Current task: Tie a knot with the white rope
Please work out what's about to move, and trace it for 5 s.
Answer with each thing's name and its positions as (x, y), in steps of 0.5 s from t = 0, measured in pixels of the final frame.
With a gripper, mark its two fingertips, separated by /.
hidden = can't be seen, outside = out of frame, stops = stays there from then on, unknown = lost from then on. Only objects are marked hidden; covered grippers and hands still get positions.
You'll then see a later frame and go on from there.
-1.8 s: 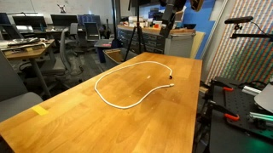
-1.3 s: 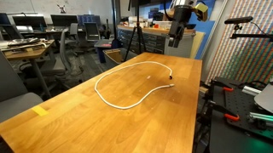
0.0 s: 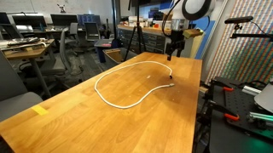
white rope: (132, 85) (132, 85) (132, 85) (132, 85) (132, 85) (132, 86) (129, 88) (126, 100) (125, 102) stops
gripper: (177, 57)/(169, 61) (178, 66)/(169, 69) (176, 65)/(166, 68) (175, 72)/(167, 73) (172, 73)/(170, 73) (167, 73)/(165, 73) (150, 71)/(149, 72) (126, 87)/(123, 90) (129, 81)/(124, 86) (157, 63)/(157, 70) (159, 69)/(161, 77)

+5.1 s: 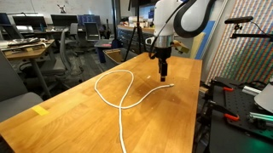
white rope: (125, 102) (124, 102) (124, 101) (120, 101) (116, 98) (116, 99) (116, 101) stops
gripper: (160, 73)/(163, 81) (163, 82)/(165, 88) (162, 84)/(163, 85) (146, 78)/(147, 79) (120, 62)/(120, 63) (110, 67)/(111, 67) (115, 64)/(118, 67) (125, 59)/(128, 63) (124, 63)/(124, 67) (123, 67)/(122, 71) (130, 68)/(130, 72)

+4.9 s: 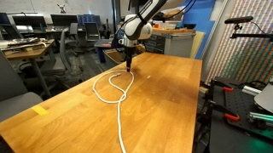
white rope: (116, 102) (116, 101) (116, 101) (112, 103) (108, 104) stops
gripper: (129, 68)/(129, 72) (130, 69)/(130, 71) (129, 71)/(129, 71) (113, 72)/(113, 72) (106, 77)/(104, 79) (108, 76)/(106, 80) (113, 73)/(112, 77) (121, 69)/(121, 75) (123, 73)/(124, 76) (118, 71)/(120, 76) (117, 73)/(118, 76)

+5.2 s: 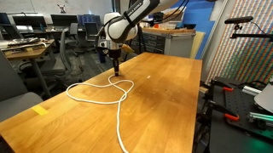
white rope: (107, 105) (106, 102) (104, 91) (106, 82) (117, 76) (127, 71) (133, 72) (130, 84) stops
gripper: (117, 74)/(117, 76) (116, 69)/(116, 69) (115, 45)/(115, 45) (117, 24)/(116, 24) (134, 6)/(133, 6) outside (163, 8)/(162, 8) (159, 40)/(155, 41) (172, 60)/(170, 60) (171, 68)/(171, 71) (166, 60)/(168, 67)

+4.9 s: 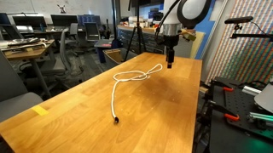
gripper: (167, 61)/(169, 68) (164, 59)/(167, 66) (157, 52)/(161, 61) (149, 52)/(151, 61) (153, 61)/(158, 70) (150, 62)/(153, 70) (147, 64)/(149, 72) (145, 70)/(148, 77) (145, 75)/(146, 77) (146, 72)/(146, 73) (150, 63)/(150, 64)

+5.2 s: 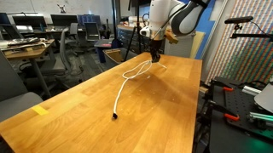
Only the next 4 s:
white rope: (134, 80) (138, 80) (142, 81) stops
gripper: (153, 62)/(153, 63) (159, 64)/(160, 66) (158, 63)/(162, 69) (160, 64)/(166, 71) (161, 67)/(166, 73) (160, 68)/(163, 72) (160, 69)/(162, 71) (159, 68)/(161, 71) (159, 70)/(160, 70)

